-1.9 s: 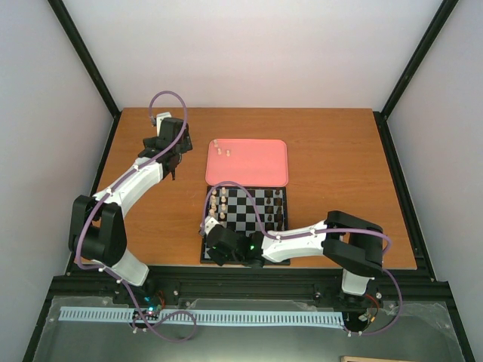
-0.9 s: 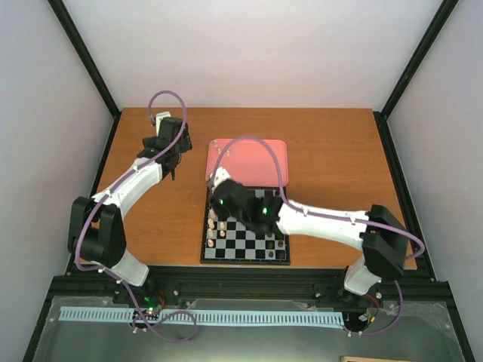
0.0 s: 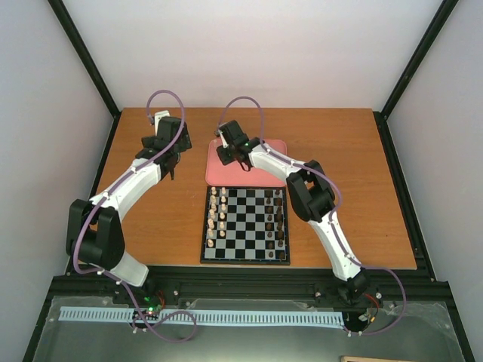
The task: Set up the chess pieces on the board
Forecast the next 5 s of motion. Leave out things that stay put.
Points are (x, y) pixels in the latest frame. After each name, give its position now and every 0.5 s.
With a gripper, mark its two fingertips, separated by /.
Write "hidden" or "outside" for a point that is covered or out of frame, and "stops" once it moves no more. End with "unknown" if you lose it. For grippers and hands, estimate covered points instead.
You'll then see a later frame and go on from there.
robot's right gripper: (222, 153)/(229, 150) (222, 151)/(230, 148) (225, 152)/(231, 149) (228, 150)/(231, 149) (231, 154)/(233, 153) (223, 169)/(225, 168) (220, 226)/(222, 224) (217, 232)/(219, 230) (217, 240)/(219, 238) stops

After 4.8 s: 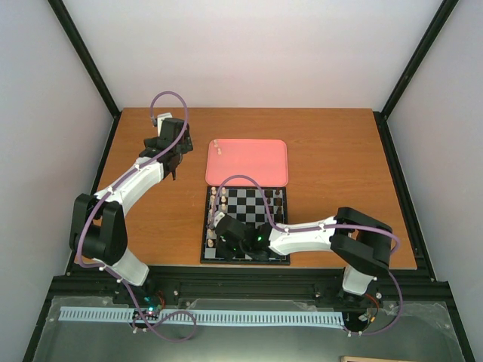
white chess pawn: (216, 143) (216, 143) (216, 143) hidden hidden hidden hidden hidden hidden hidden (232, 164)
robot's right gripper: (217, 241)/(219, 239) (217, 241)/(219, 238) (213, 247)/(223, 236) (208, 213)/(225, 199) (218, 151)/(232, 144) (212, 145)/(223, 138) (211, 146)/(220, 140) (211, 143)/(219, 139) (213, 142)/(218, 140) (217, 142)/(217, 141) (220, 147)/(226, 144)

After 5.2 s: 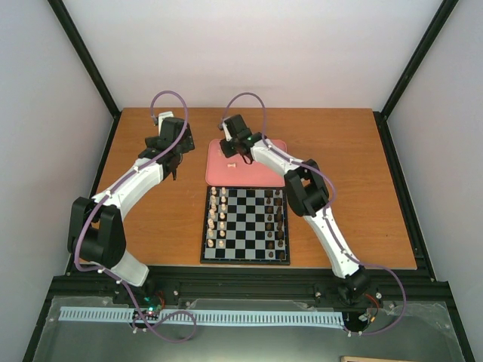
white chess pawn: (232, 164) (229, 173) (229, 174) (231, 167) hidden hidden hidden (222, 141) (221, 141) (219, 141) (216, 143)
robot's right gripper: (224, 146)/(231, 143) (225, 150)/(236, 143) (217, 150)/(227, 143) (216, 152)/(224, 147) (217, 152)/(222, 149) (218, 151)/(220, 150) (221, 156)/(224, 154) (227, 151)/(236, 146) (227, 141)/(238, 137) (223, 146)/(232, 143) (219, 150)/(225, 148)

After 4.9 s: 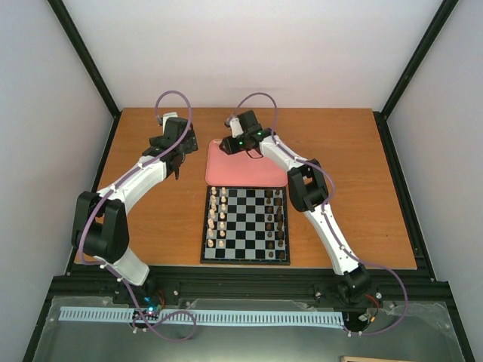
white chess pawn: (217, 142) (216, 147) (216, 148) hidden hidden hidden hidden (237, 140) (235, 140) stops
white chess piece: hidden (221, 149) (220, 146) hidden hidden hidden hidden (241, 144) (239, 146) stops
robot's left gripper: (160, 141)/(188, 136) (162, 142)/(189, 137) (163, 142)/(190, 137) (163, 142)/(190, 137) (163, 142)/(190, 137) (163, 142)/(190, 137) (166, 142)/(193, 137) (190, 140)/(213, 135) (217, 138)/(225, 135) (223, 145)/(230, 141) (227, 144)/(232, 141)
robot's right gripper: (220, 148)/(228, 146) (223, 158)/(230, 155) (220, 149)/(229, 146) (213, 153)/(223, 149) (216, 151)/(223, 149) (219, 150)/(222, 150) (235, 161)/(237, 160) (241, 148)/(243, 146) (241, 150)/(243, 148) stops

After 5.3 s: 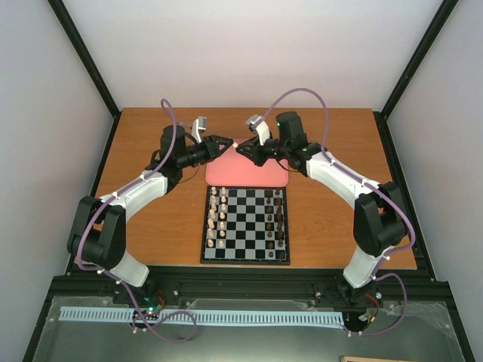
white chess pawn: (232, 143) (231, 141) (226, 140) (221, 149) hidden hidden hidden hidden hidden hidden hidden
white chess piece: (236, 146) (235, 147) (238, 147) (242, 143) (245, 145) (243, 151) (243, 158) (242, 162) (242, 164) stops
robot's left gripper: (230, 145)/(233, 142) (233, 144)/(234, 144) (228, 144)/(229, 143) (219, 146)/(221, 146) (218, 191)/(221, 191) (215, 224)/(218, 225) (215, 245)/(218, 246) (213, 251)/(216, 251) (215, 254)/(218, 255) (218, 257)/(221, 258) (219, 256)/(222, 257)
robot's right gripper: (237, 150)/(238, 148) (236, 151)/(237, 149) (240, 151)/(242, 149) (243, 146)/(245, 144) (245, 148)/(247, 146) (245, 151)/(247, 150) (243, 162)/(245, 161) (243, 166)/(245, 165) stops

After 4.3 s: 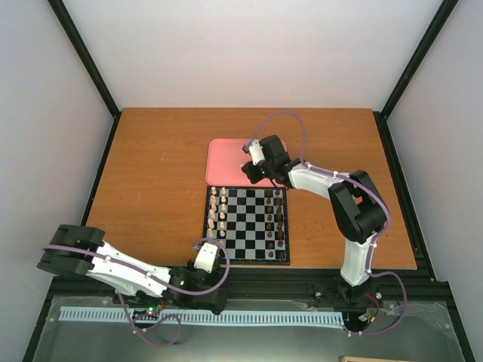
white chess piece: (242, 166) (242, 166) (242, 166) (241, 167) (241, 167) (241, 167) (241, 165) (241, 163) (241, 151) (239, 148) (238, 148)
robot's left gripper: (217, 256)/(220, 257) (220, 257)/(223, 258) (218, 256)/(221, 257) (218, 256)/(221, 256) (221, 257)/(225, 258) (218, 256)/(228, 259) (221, 258)/(233, 262) (206, 244)/(226, 249) (211, 207)/(234, 213) (188, 152)/(212, 152) (192, 138)/(208, 134)
robot's right gripper: (243, 169)/(245, 168) (242, 170)/(244, 168) (242, 170)/(244, 169) (242, 170)/(244, 169) (242, 170)/(244, 169) (242, 171)/(244, 169) (243, 171)/(245, 169) (242, 167)/(245, 166) (241, 154)/(243, 153) (246, 144)/(248, 143) (240, 151)/(241, 150)

